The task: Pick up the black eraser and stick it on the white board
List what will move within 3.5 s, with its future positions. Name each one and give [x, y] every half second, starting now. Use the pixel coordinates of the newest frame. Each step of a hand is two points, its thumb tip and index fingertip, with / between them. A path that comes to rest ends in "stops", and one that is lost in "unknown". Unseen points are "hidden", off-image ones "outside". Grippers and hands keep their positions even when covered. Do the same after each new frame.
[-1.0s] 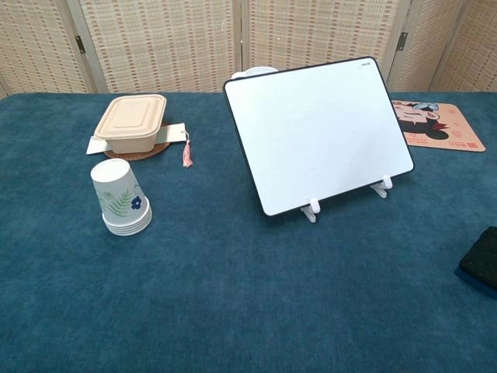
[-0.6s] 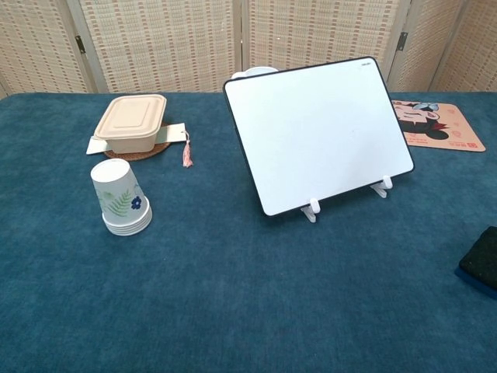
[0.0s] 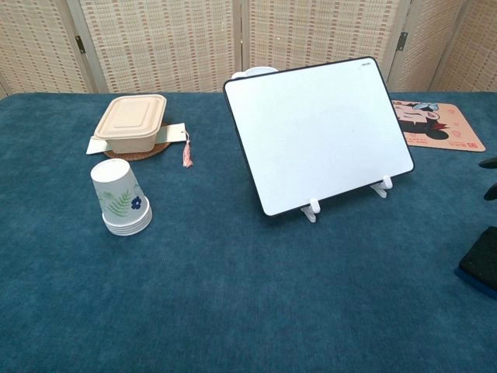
black eraser: [488, 262] [488, 262] [483, 253] [423, 179] [357, 137] [344, 129] [340, 129] [340, 129]
robot hand: [495, 249]/[486, 197] [495, 266]/[455, 224] [495, 263]/[471, 235] [435, 194]/[415, 161] [364, 152]/[353, 119] [354, 144]/[338, 99] [398, 159]/[365, 78] [461, 180]/[419, 81]

